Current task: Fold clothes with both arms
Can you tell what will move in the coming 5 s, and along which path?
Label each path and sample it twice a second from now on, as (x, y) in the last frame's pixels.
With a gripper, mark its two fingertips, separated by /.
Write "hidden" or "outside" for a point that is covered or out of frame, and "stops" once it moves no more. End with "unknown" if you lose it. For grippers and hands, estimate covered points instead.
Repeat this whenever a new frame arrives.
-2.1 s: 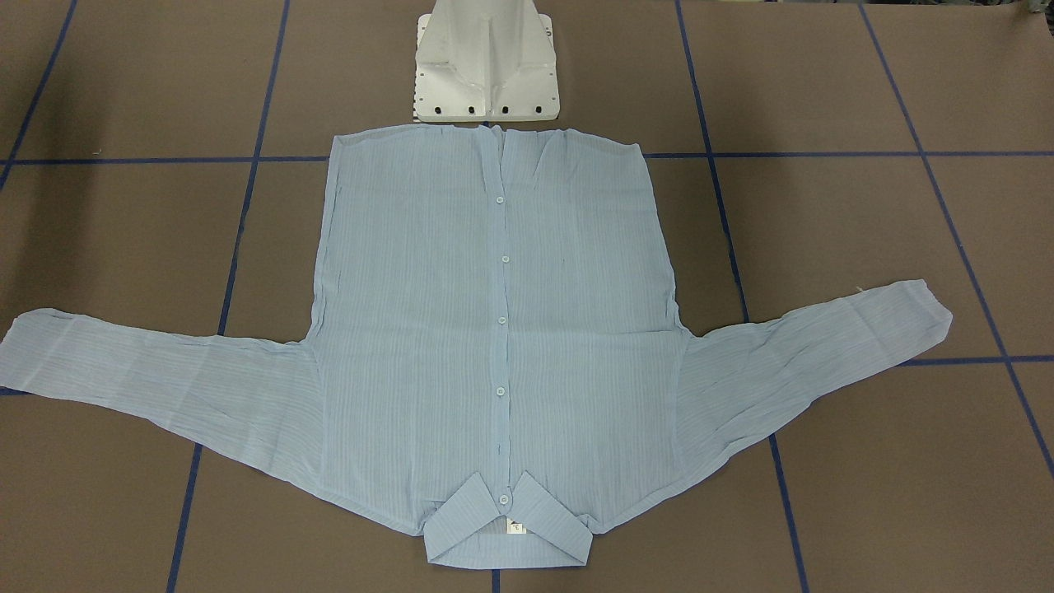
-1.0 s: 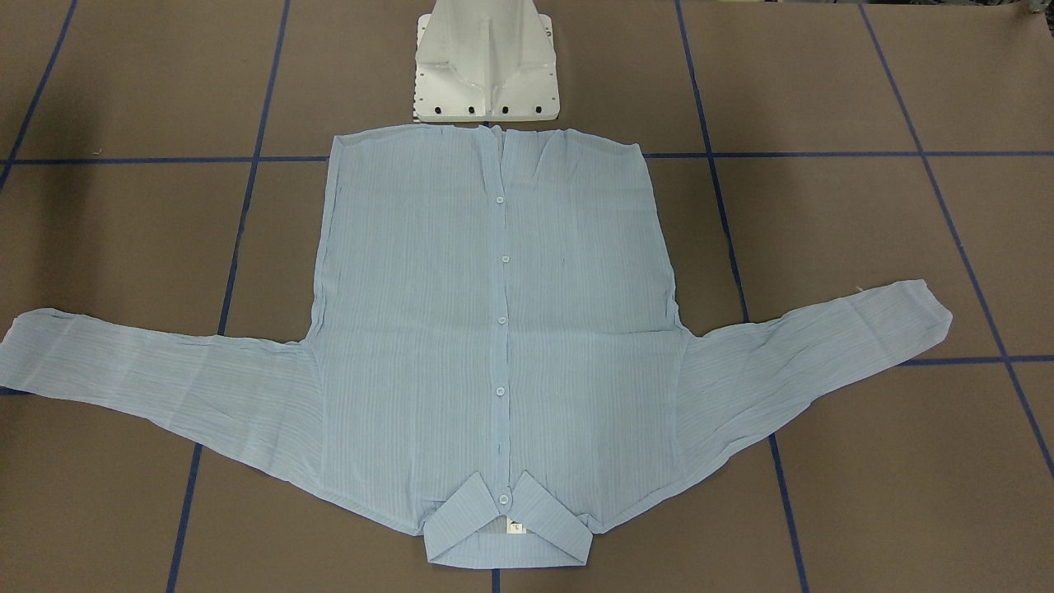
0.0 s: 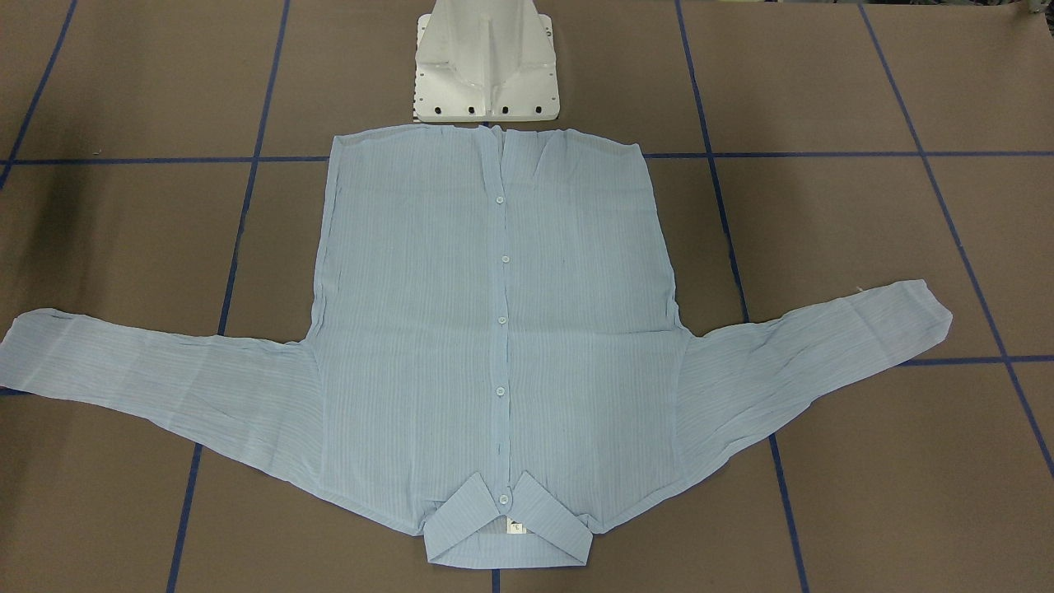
light blue button-up shirt: (489, 346) (489, 346) (489, 346) (488, 346) (488, 346) (502, 344) (516, 343) (524, 342) (529, 340) stops
robot's right gripper: outside (21, 340)/outside (29, 341)/outside (37, 343)/outside (24, 347)/(17, 346) (53, 352)/(53, 352) (179, 390)/(178, 391) (372, 378)/(371, 378) (509, 358)/(509, 358) (572, 338)/(552, 339) (523, 370)/(454, 361)

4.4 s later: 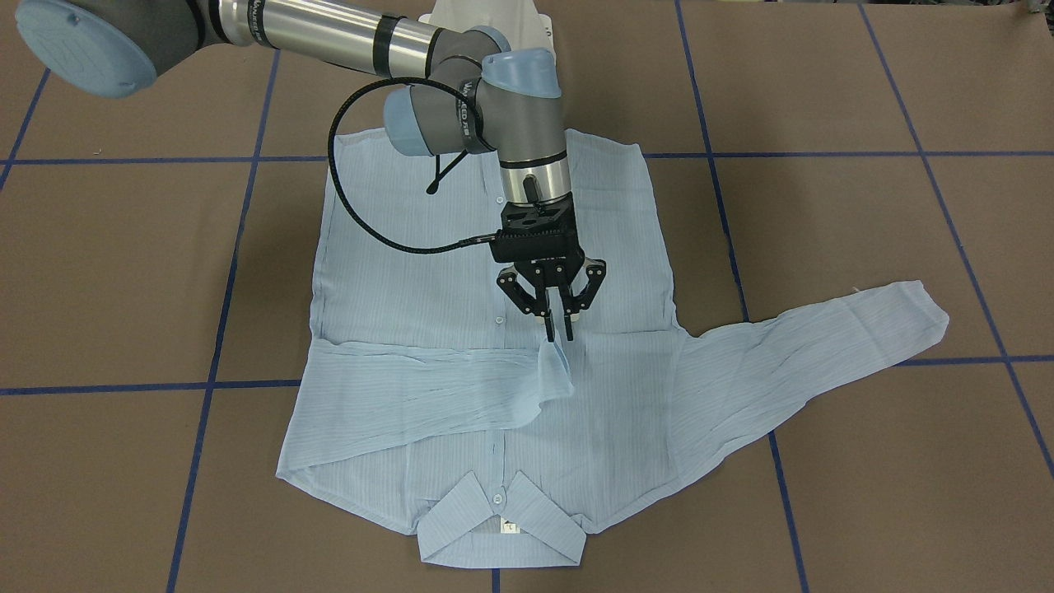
robot's left gripper: outside outside outside outside/(998, 249) (994, 282)/(947, 270) (939, 287)/(896, 277) (933, 290)/(890, 281) (930, 297)/(889, 289) (922, 297)/(885, 289) (907, 295)/(893, 292) (885, 294)/(882, 293)
robot's right gripper: (567, 340)/(554, 341) (542, 358)/(479, 351) (369, 401)/(286, 401) (105, 365)/(11, 380) (45, 330)/outside stops

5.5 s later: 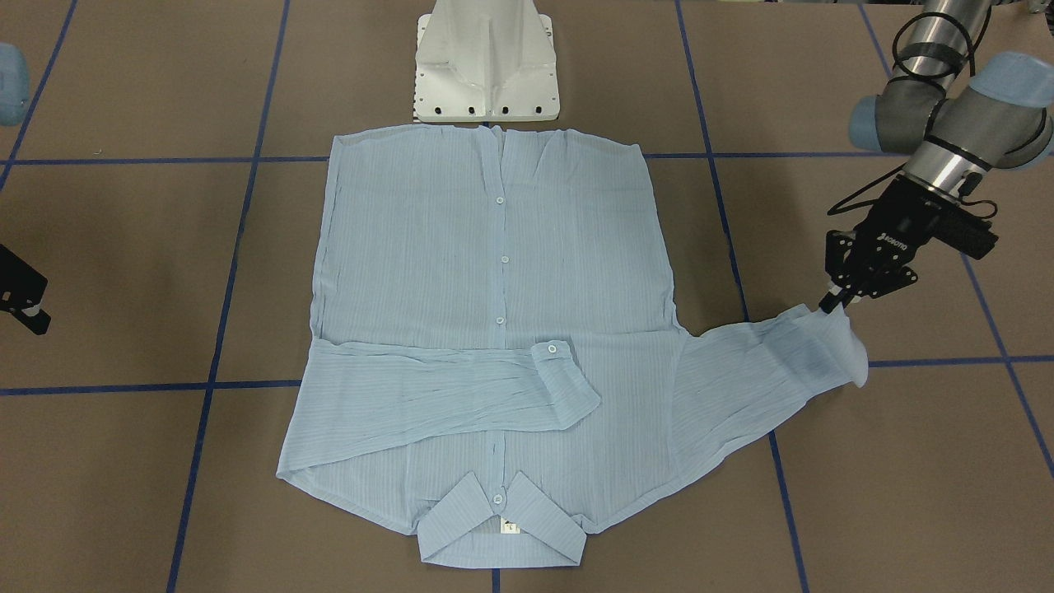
light blue button-up shirt: (525, 339) (507, 339) (501, 339) stops
robot's left gripper: (827, 314)/(823, 312) (653, 357)/(648, 355) (504, 366)/(500, 365) (433, 336)/(411, 329) (471, 310)/(411, 287) (564, 266)/(508, 239) (652, 211)/(598, 190) (664, 163)/(615, 155) (663, 156)/(618, 152) (650, 161)/(630, 160) (646, 158)/(627, 156)
robot's right gripper: (43, 328)/outside (44, 328)/outside (43, 329)/outside (43, 329)/outside (61, 326)/outside (204, 268)/(130, 270) (299, 185)/(238, 183) (317, 158)/(259, 157) stops

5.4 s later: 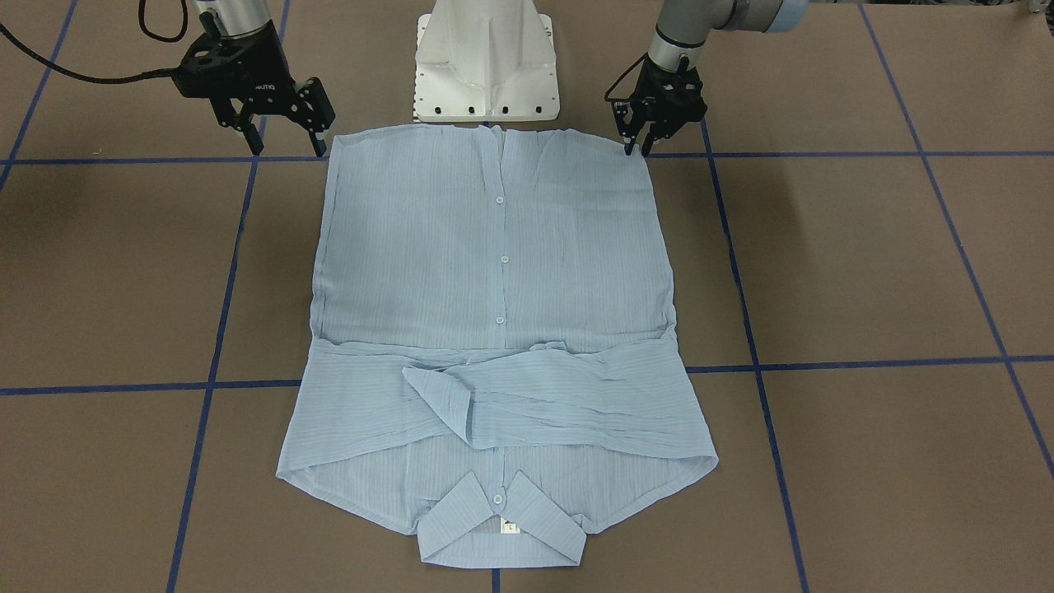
light blue button-up shirt: (496, 339) (496, 339) (496, 339) (496, 339) (496, 339) (496, 339) (496, 339) (494, 334) (490, 321) (488, 267) (489, 267)
robot's left gripper: (643, 155)/(626, 154) (635, 155)/(634, 155) (624, 143)/(623, 143) (620, 139)/(620, 139) (621, 141)/(621, 141) (623, 143)/(622, 143) (623, 143)/(623, 143) (623, 143)/(623, 143) (619, 121)/(619, 121) (634, 24)/(634, 24) (632, 45)/(632, 45)
robot's right gripper: (321, 155)/(263, 154) (321, 155)/(263, 152) (338, 145)/(284, 141) (342, 139)/(311, 136) (340, 150)/(320, 148) (345, 146)/(325, 145) (344, 141)/(328, 140) (335, 143)/(335, 143) (310, 97)/(310, 97) (291, 32)/(291, 32) (281, 50)/(281, 50)

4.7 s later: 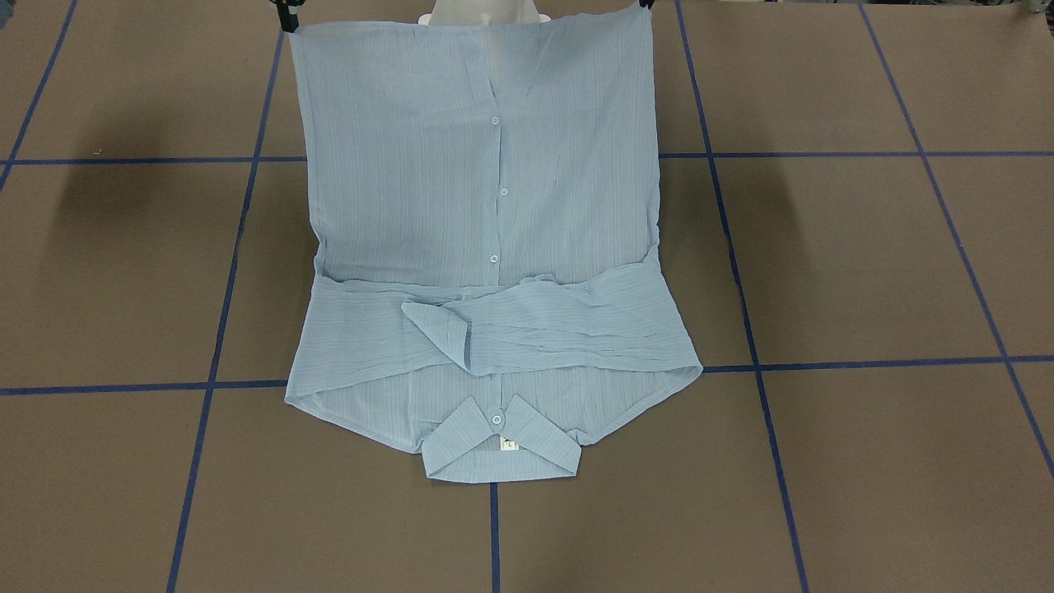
light blue button-up shirt: (487, 242) (489, 281) (491, 321) (492, 341) stops
robot's left gripper: (643, 8)/(642, 8) (628, 90)/(628, 89) (671, 203)/(670, 203) (666, 323)/(665, 323) (672, 384)/(671, 384) (676, 387)/(676, 387) (690, 373)/(661, 367) (713, 296)/(655, 281) (676, 261)/(625, 249) (663, 258)/(621, 248) (643, 256)/(642, 256)
robot's right gripper: (292, 32)/(292, 32) (268, 68)/(268, 68) (257, 155)/(257, 155) (280, 308)/(280, 308) (281, 378)/(281, 378) (284, 372)/(283, 372) (297, 371)/(264, 364) (306, 365)/(238, 352) stops

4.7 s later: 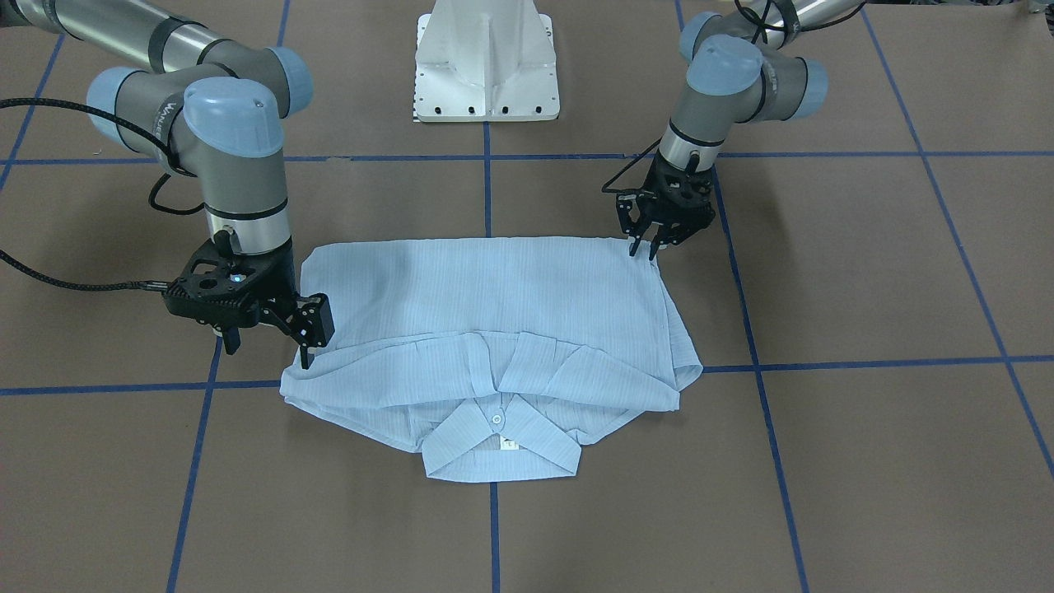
light blue button-up shirt: (491, 344) (500, 348) (577, 360) (640, 381) (656, 405) (662, 415) (662, 415) (662, 415) (662, 415) (655, 413) (617, 399)
robot's left gripper: (654, 259)/(626, 252) (653, 259)/(652, 259) (765, 324)/(765, 324) (849, 461)/(848, 461) (842, 534)/(840, 534) (869, 517)/(814, 505) (880, 508)/(803, 490) (882, 506)/(805, 488) (883, 504)/(805, 487) (883, 500)/(806, 482) (879, 493)/(802, 475)
robot's right gripper: (306, 365)/(238, 352) (308, 364)/(240, 351) (314, 362)/(246, 349) (326, 354)/(258, 343) (348, 343)/(281, 332) (452, 365)/(395, 344) (534, 391)/(487, 366) (540, 396)/(497, 373) (533, 397)/(503, 380) (520, 387)/(518, 386) (476, 353)/(475, 352)

